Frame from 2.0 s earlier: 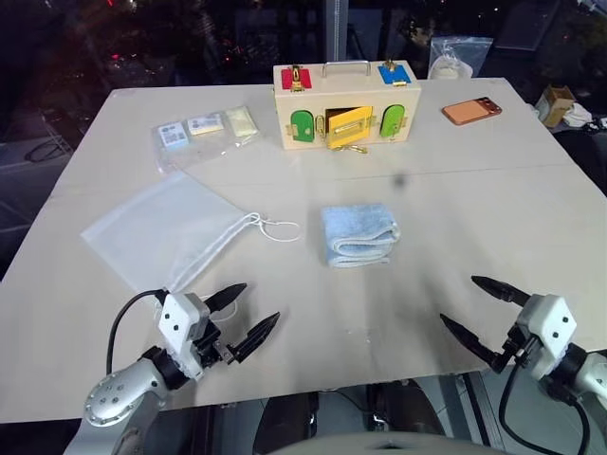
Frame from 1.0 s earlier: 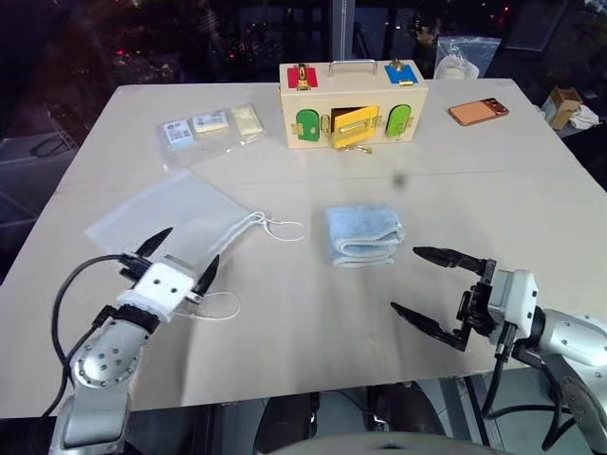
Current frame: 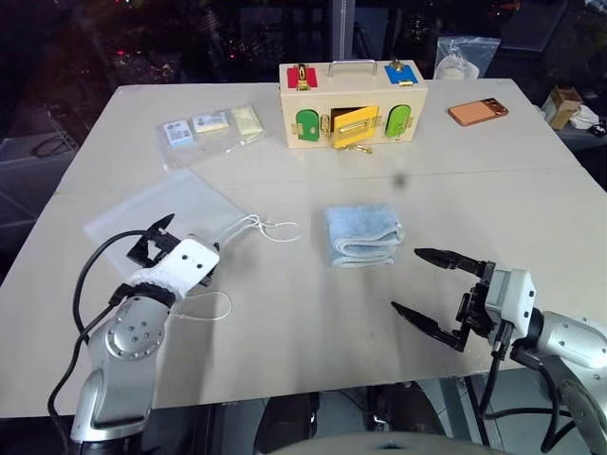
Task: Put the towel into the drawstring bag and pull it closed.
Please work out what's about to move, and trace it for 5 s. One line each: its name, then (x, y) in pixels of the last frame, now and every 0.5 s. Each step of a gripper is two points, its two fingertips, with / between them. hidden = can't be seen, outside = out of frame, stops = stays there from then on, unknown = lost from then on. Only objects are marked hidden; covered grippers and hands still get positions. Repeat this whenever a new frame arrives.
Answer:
white mesh drawstring bag: (170, 230) (184, 233) (215, 230) (241, 220) (263, 212) (259, 214) (292, 200) (297, 194) (301, 204) (296, 217) (293, 212)
folded light blue towel: (362, 235) (362, 235) (362, 235) (362, 235) (361, 237) (351, 246) (328, 245) (321, 232) (316, 228) (322, 240) (322, 242)
left gripper: (175, 213)/(216, 245) (217, 235)/(232, 249) (258, 231)/(256, 235) (285, 217)/(283, 220) (307, 205)/(306, 209) (303, 208)/(302, 211) (326, 202)/(324, 206) (315, 215)/(313, 219) (336, 210)/(334, 213) (309, 241)/(308, 244) (321, 227)/(320, 230)
right gripper: (391, 302)/(414, 250) (385, 299)/(408, 247) (379, 293)/(399, 245) (368, 256)/(381, 236) (357, 231)/(364, 232) (353, 238)/(358, 239) (329, 236)/(333, 238) (326, 227)/(330, 229) (325, 224)/(328, 221) (325, 231)/(329, 228) (329, 255)/(333, 253)

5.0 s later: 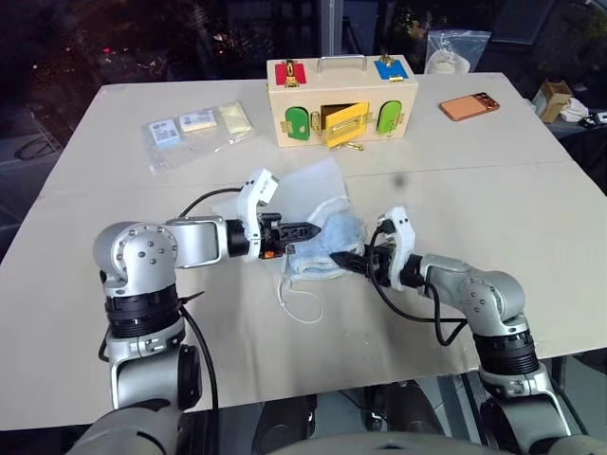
white mesh drawstring bag: (293, 212) (296, 199) (309, 221) (308, 236) (292, 233) (282, 233) (272, 222) (272, 223) (271, 225) (271, 224) (267, 217)
folded light blue towel: (322, 242) (309, 207) (321, 234) (332, 248) (308, 245) (292, 245) (283, 229) (286, 232) (288, 235) (291, 235) (293, 229)
left gripper: (321, 227)/(320, 230) (308, 230)/(307, 233) (332, 249)/(330, 252) (341, 242)/(340, 245) (348, 243)/(346, 247) (333, 241)/(332, 245) (311, 227)/(310, 231) (305, 224)/(304, 227) (299, 220)/(298, 223) (291, 217)/(292, 222) (272, 212)/(281, 228)
right gripper: (329, 255)/(333, 253) (316, 223)/(320, 220) (335, 249)/(338, 245) (339, 259)/(342, 255) (320, 254)/(324, 249) (311, 255)/(316, 246) (323, 259)/(334, 240) (327, 240)/(335, 227) (331, 221)/(336, 214) (336, 210)/(340, 206) (342, 212)/(350, 207)

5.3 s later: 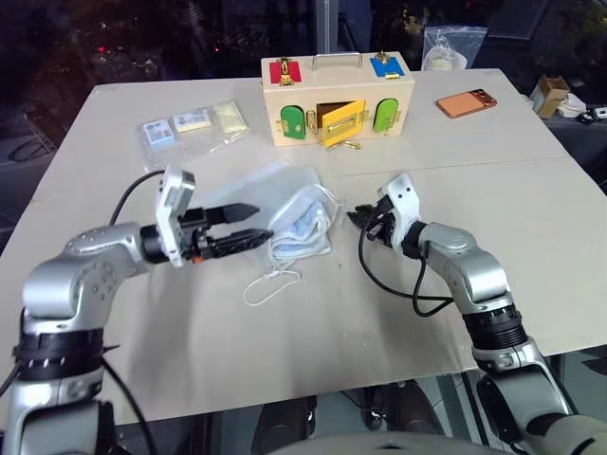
white mesh drawstring bag: (266, 212) (267, 212) (269, 211) (281, 207) (290, 162) (297, 131) (317, 113) (334, 130) (336, 154) (341, 142) (340, 166)
folded light blue towel: (294, 226) (297, 223) (300, 222) (303, 218) (296, 160) (290, 106) (311, 90) (331, 119) (331, 140) (335, 125) (335, 148)
left gripper: (260, 209)/(274, 232) (251, 249)/(268, 275) (261, 261)/(277, 283) (275, 258)/(285, 268) (211, 153)/(217, 157) (153, 71)/(160, 74) (138, 66)/(145, 69) (151, 53)/(158, 56) (142, 38)/(150, 41) (121, 17)/(129, 19) (139, 51)/(146, 54)
right gripper: (346, 213)/(356, 208) (348, 213)/(357, 207) (351, 207)/(356, 203) (350, 194)/(355, 191) (386, 134)/(391, 130) (439, 61)/(452, 58) (502, 39)/(514, 36) (491, 44)/(502, 39) (521, 30)/(531, 25) (565, 5)/(572, 3) (532, 61)/(541, 58)

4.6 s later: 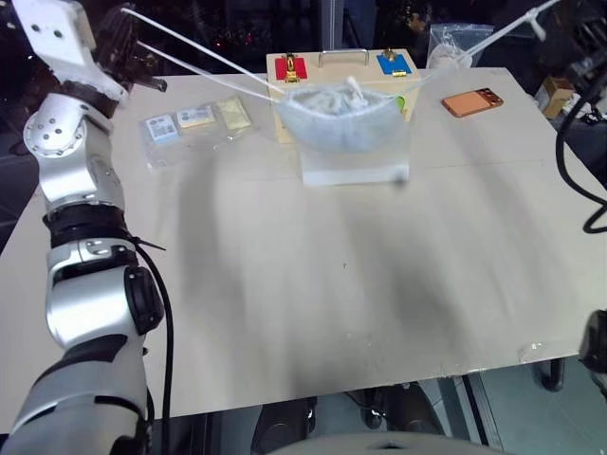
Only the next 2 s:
white mesh drawstring bag: (345, 134) (339, 174) (342, 175) (348, 147) (360, 164)
folded light blue towel: (340, 118) (334, 155) (338, 161) (345, 145) (360, 168)
left gripper: (121, 9)/(129, 10) (143, 62)/(151, 65) (139, 55)/(146, 58) (134, 59)/(142, 62) (145, 112)/(153, 115)
right gripper: (559, 1)/(566, 0) (525, 75)/(534, 73) (556, 77)/(563, 74) (585, 67)/(593, 64) outside

